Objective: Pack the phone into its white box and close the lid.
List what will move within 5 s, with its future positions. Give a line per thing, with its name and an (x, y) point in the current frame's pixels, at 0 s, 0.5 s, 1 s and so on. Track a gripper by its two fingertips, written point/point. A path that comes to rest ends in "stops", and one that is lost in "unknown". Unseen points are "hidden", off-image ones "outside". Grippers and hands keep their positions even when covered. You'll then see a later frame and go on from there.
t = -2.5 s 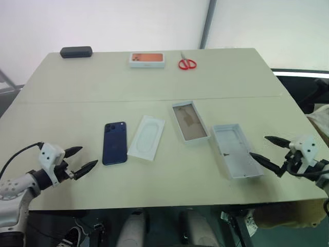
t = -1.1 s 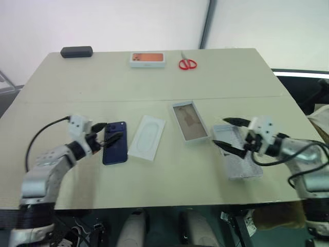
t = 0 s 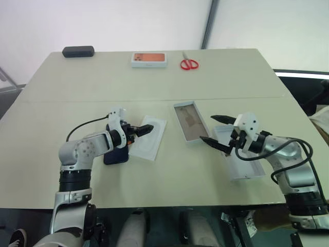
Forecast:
white insert tray: (147, 138) (147, 138) (156, 142) (155, 136) (151, 122) (148, 109) (161, 119) (168, 129) (168, 134) stops
white box base with brown interior: (191, 123) (191, 123) (191, 123) (191, 123) (187, 125) (179, 129) (169, 136) stops
left gripper: (145, 130)/(154, 127) (147, 135)/(153, 132) (148, 141)/(149, 139) (147, 135)/(149, 134) (142, 121)/(144, 120) (139, 110)/(140, 109) (152, 119)/(154, 118) (159, 129)/(160, 127) (159, 129)/(167, 125) (144, 116)/(157, 117) (143, 119)/(156, 122)
right gripper: (210, 117)/(199, 136) (211, 117)/(199, 136) (210, 116)/(198, 136) (203, 121)/(193, 143) (187, 131)/(182, 147) (174, 146)/(172, 149) (170, 137)/(168, 160) (206, 126)/(199, 147) (203, 125)/(195, 146) (188, 114)/(184, 121) (179, 122)/(176, 127)

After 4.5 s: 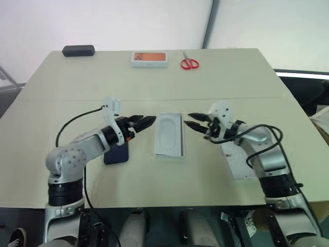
dark blue phone: (115, 143) (115, 143) (115, 143) (115, 143) (113, 144) (116, 143) (121, 143) (123, 143) (125, 142) (126, 140) (125, 132)
left gripper: (144, 116)/(157, 117) (143, 119)/(156, 122) (142, 121)/(154, 127) (133, 124)/(144, 128) (111, 133)/(117, 131) (110, 136)/(116, 133) (116, 138)/(122, 134) (120, 140)/(126, 137) (122, 146)/(127, 143) (126, 144)/(129, 143) (126, 137)/(128, 135)
right gripper: (188, 114)/(184, 121) (179, 122)/(176, 127) (171, 130)/(169, 133) (161, 130)/(160, 131) (142, 136)/(141, 137) (133, 141)/(133, 143) (134, 143)/(134, 145) (137, 144)/(136, 145) (138, 144)/(137, 145) (138, 144)/(138, 146) (148, 144)/(148, 151)

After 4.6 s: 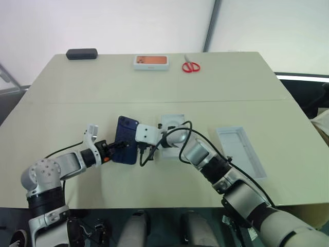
dark blue phone: (126, 140) (125, 130) (123, 121) (121, 116) (111, 118) (106, 118) (113, 119) (117, 119) (123, 118) (128, 118) (138, 119)
white insert tray: (173, 136) (173, 136) (173, 135) (173, 134) (172, 134) (172, 134) (172, 134) (170, 134) (161, 135) (154, 136) (158, 135)
white box base with brown interior: (173, 137) (173, 137) (173, 136) (173, 135) (172, 135) (172, 135) (172, 135) (170, 135) (161, 136) (154, 137) (158, 137)
white box lid with blue phone picture: (241, 153) (240, 153) (239, 153) (238, 152) (238, 152) (238, 152) (238, 152) (237, 152) (231, 149) (233, 150) (238, 152)
left gripper: (127, 145)/(129, 143) (126, 135)/(128, 133) (125, 125)/(127, 124) (123, 120)/(124, 119) (113, 121)/(114, 120) (108, 121)/(109, 120) (115, 122)/(117, 121) (120, 122)/(121, 121) (125, 121)/(126, 120) (130, 121)/(132, 120) (141, 123)/(142, 121)
right gripper: (138, 144)/(138, 146) (150, 144)/(150, 153) (162, 144)/(162, 160) (169, 144)/(169, 164) (167, 143)/(168, 163) (167, 144)/(167, 162) (168, 149)/(168, 160) (166, 149)/(166, 159) (153, 148)/(153, 160) (150, 142)/(147, 159) (178, 121)/(170, 141)

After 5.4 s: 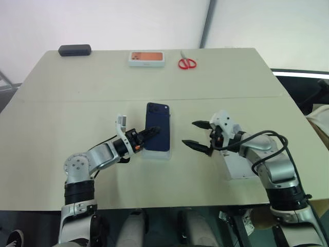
dark blue phone: (157, 127) (155, 131) (159, 134) (158, 136) (158, 136) (167, 136) (185, 132) stops
white box base with brown interior: (158, 137) (158, 137) (158, 137) (158, 137) (158, 137) (167, 137) (185, 134) stops
white box lid with blue phone picture: (238, 152) (238, 152) (238, 152) (238, 152) (238, 152) (240, 153) (243, 153) (244, 153) (243, 153) (245, 153) (248, 153)
left gripper: (159, 130)/(160, 128) (157, 129)/(163, 124) (152, 127)/(158, 122) (144, 123)/(151, 119) (142, 132)/(145, 131) (152, 139)/(153, 139) (170, 135)/(171, 136) (172, 136)/(173, 136) (162, 131)/(163, 131) (151, 130)/(152, 131) (141, 121)/(152, 133)
right gripper: (192, 123)/(181, 140) (188, 121)/(178, 139) (187, 123)/(177, 142) (186, 125)/(176, 143) (181, 134)/(179, 137) (180, 133)/(179, 134) (197, 130)/(197, 131) (199, 131)/(198, 132) (203, 132)/(203, 133) (211, 132)/(210, 133) (220, 136)/(211, 157)

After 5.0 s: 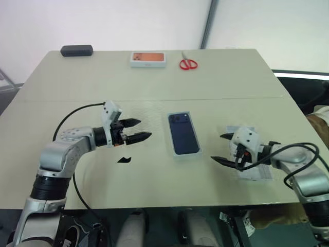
white box lid with blue phone picture: (248, 153) (250, 154) (249, 153) (248, 153) (247, 153) (242, 147) (207, 118) (173, 113) (162, 123) (164, 130) (171, 132)
left gripper: (141, 121)/(152, 133) (140, 122)/(147, 144) (143, 131)/(146, 155) (144, 131)/(148, 155) (144, 129)/(149, 152) (142, 129)/(149, 150) (139, 120)/(149, 138) (139, 113)/(148, 125) (145, 119)/(148, 123) (158, 130)/(159, 131) (166, 134)/(167, 135)
right gripper: (220, 136)/(211, 157) (232, 132)/(215, 144) (237, 146)/(219, 156) (238, 150)/(224, 157) (234, 154)/(228, 157) (228, 152)/(225, 153) (198, 119)/(196, 120) (170, 112)/(168, 111) (159, 123)/(157, 122) (160, 127)/(158, 125) (177, 119)/(172, 118)

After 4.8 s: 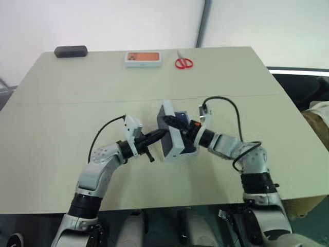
white box base with brown interior: (181, 135) (181, 135) (184, 135) (185, 135) (187, 135) (189, 134) (190, 134) (189, 134) hidden hidden hidden
white box lid with blue phone picture: (170, 130) (172, 134) (176, 136) (183, 135) (187, 132) (188, 131) (189, 131) (188, 131) (188, 134) stops
left gripper: (167, 130)/(168, 131) (164, 139)/(165, 140) (165, 147)/(166, 148) (169, 146)/(170, 147) (171, 140)/(172, 141) (173, 136)/(174, 137) (174, 134)/(175, 135) (171, 135)/(172, 136) (175, 134)/(176, 136) (180, 134)/(181, 135) (165, 115)/(175, 126)
right gripper: (167, 121)/(163, 118) (192, 116)/(186, 119) (198, 120)/(195, 123) (197, 125)/(197, 126) (199, 125)/(198, 126) (200, 124)/(199, 125) (200, 125)/(199, 126) (201, 127)/(200, 128) (197, 130)/(197, 132) (194, 134)/(193, 135) (194, 121)/(186, 134)

